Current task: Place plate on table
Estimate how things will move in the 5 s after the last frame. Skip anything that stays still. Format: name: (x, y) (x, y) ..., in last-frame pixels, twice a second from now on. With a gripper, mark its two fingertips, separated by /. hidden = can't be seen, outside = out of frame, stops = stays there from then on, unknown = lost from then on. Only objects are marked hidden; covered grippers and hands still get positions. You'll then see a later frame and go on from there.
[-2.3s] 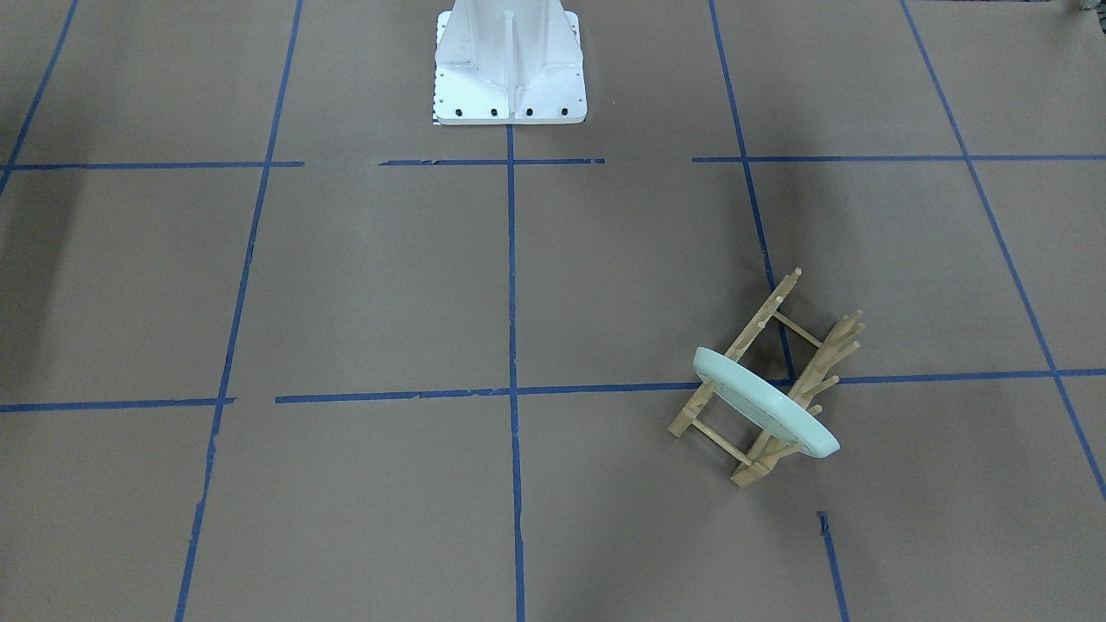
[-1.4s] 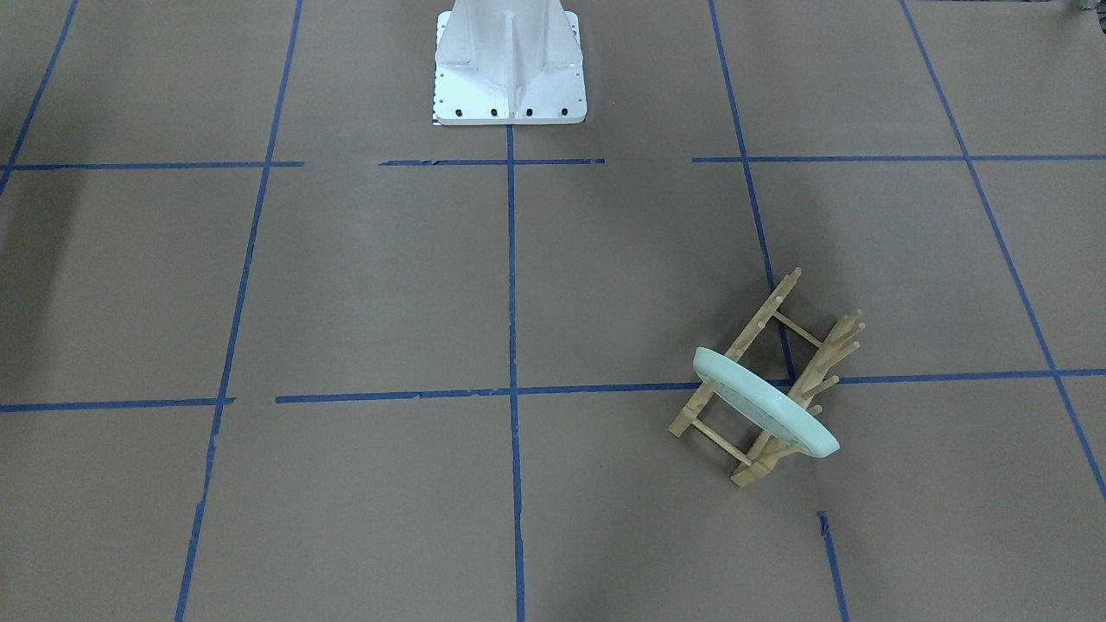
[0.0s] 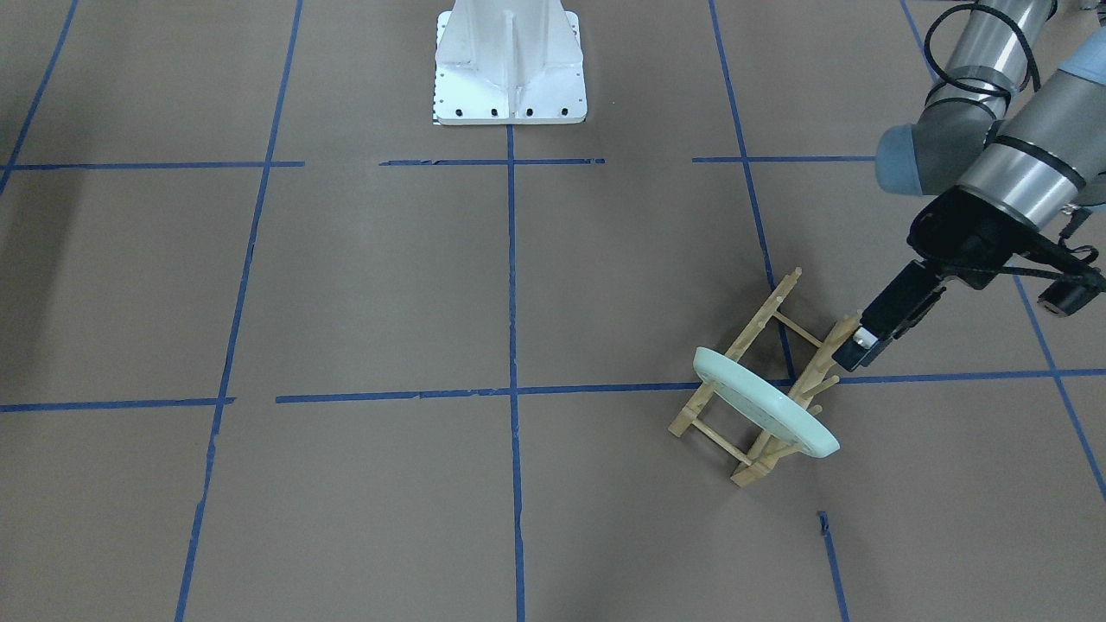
pale green plate: (766, 401) (766, 401) (766, 401) (768, 400) (775, 395) (776, 373) (766, 321) (755, 268) (703, 242) (645, 236) (635, 245)
robot's left gripper: (857, 362)/(841, 365) (792, 378)/(772, 382) (765, 391)/(747, 395) (755, 397)/(748, 399) (757, 388)/(756, 388) (794, 367)/(794, 367) (845, 320)/(845, 319) (771, 238)/(769, 237) (623, 211)/(621, 211) (588, 224)/(586, 225) (588, 234)/(586, 234)

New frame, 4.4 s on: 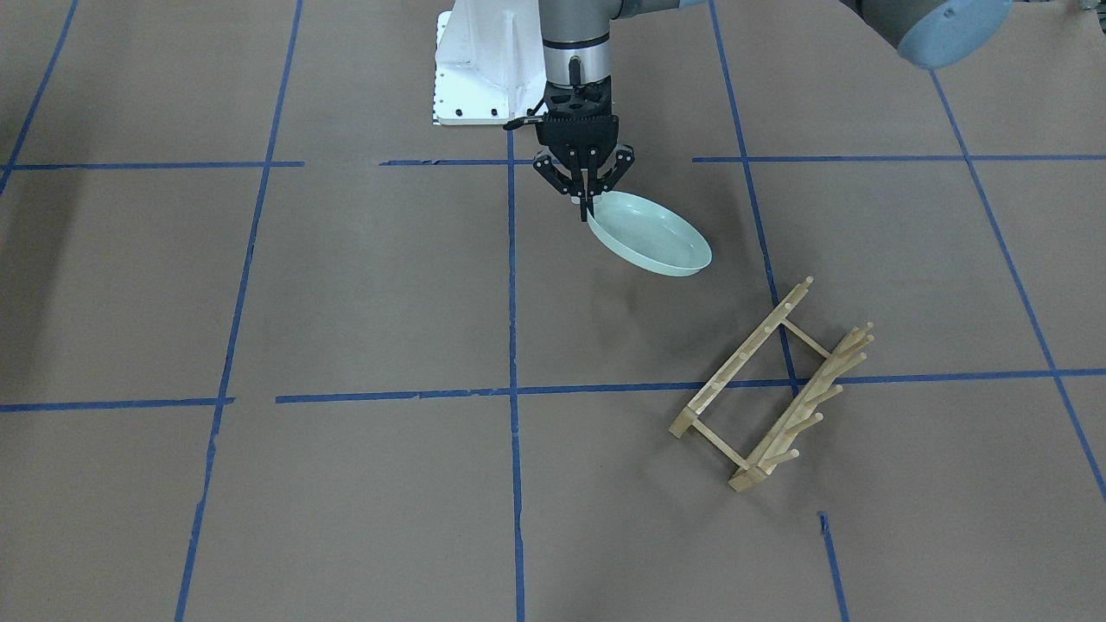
pale green plate: (648, 233) (638, 242) (628, 251) stops
robot's left gripper: (589, 220)/(587, 220) (589, 232)/(587, 232) (593, 235)/(565, 234) (597, 222)/(535, 216) (675, 242)/(601, 231) (926, 274)/(845, 262) outside/(1062, 292) outside outside outside outside

